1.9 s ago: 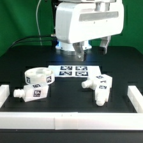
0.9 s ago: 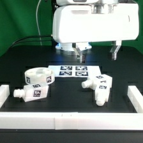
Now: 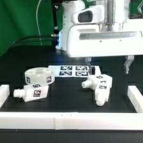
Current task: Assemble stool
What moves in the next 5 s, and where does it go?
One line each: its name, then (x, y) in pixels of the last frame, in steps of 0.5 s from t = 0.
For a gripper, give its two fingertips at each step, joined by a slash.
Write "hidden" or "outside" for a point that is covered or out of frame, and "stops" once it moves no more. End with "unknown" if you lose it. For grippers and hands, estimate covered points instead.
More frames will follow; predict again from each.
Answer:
white stool leg: (102, 94) (102, 94) (102, 94) (106, 94) (111, 94) (111, 94) (115, 83) (117, 77) (121, 66) (122, 70) (124, 75)
gripper: (95, 75)/(121, 74) (94, 81)/(119, 82) (90, 86)/(114, 87) (98, 90)/(121, 93) (107, 91)/(119, 92) (107, 91)/(119, 92) (108, 81)/(120, 82) (111, 78)/(123, 79) (117, 62)/(128, 62) (121, 68)/(131, 67) (120, 76)/(130, 76)

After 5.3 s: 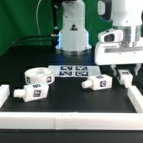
gripper: (120, 77)/(132, 76) (101, 57)/(121, 55) (86, 58)/(105, 56) (52, 63)/(70, 60) (44, 69)/(61, 66) (37, 72)/(55, 69) (37, 72)/(55, 69) (37, 72)/(55, 69) (46, 74)/(63, 71) (42, 75)/(59, 72) (41, 76)/(58, 74)

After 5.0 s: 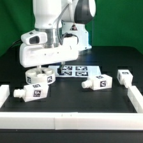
round white stool seat: (40, 77) (45, 74) (60, 70) (69, 72) (82, 80) (93, 89) (100, 95) (107, 101) (114, 107) (111, 108) (110, 107)
gripper: (41, 76)/(58, 74) (49, 74)/(58, 73) (70, 69)/(78, 66) (73, 71)/(81, 68) (90, 80)/(97, 77) (101, 88)/(106, 83) (105, 93)/(109, 88) (115, 104)/(118, 98) (127, 107)/(128, 102) (124, 110)/(127, 101) (125, 103)/(129, 91)

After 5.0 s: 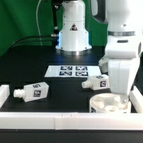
gripper: (125, 103)/(129, 91) (128, 96)/(131, 86) (121, 85)/(123, 77) (114, 82)/(115, 75) (113, 76)/(110, 70) (113, 70)/(122, 66) (111, 69)/(127, 66) (123, 69)/outside (124, 71)/outside (121, 72)/(141, 71) (114, 78)/(134, 77)

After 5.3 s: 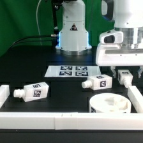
white stool leg: (125, 78) (127, 78) (128, 78) (126, 78) (122, 77) (121, 77) (122, 78) (124, 78) stops
gripper: (117, 78)/(137, 78) (124, 78)/(133, 77) (129, 78)/(135, 76) (131, 79)/(130, 75) (129, 77)/(122, 74) (127, 77)/(118, 74) (127, 77)/(117, 75) (129, 76)/(120, 74) (132, 77)/(116, 73) (138, 68)/(118, 62) (136, 69)/(118, 62)

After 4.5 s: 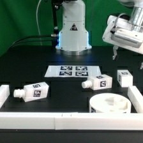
gripper: (138, 68)/(118, 62) (136, 69)/(118, 62) (131, 69)/(125, 63) (124, 68)/(131, 65) (125, 65)/(139, 66) (124, 67)/outside (121, 71)/(141, 71) (119, 70)/(140, 71) (120, 70)/(140, 72) (117, 73)/(138, 75) (114, 77)/(134, 81)

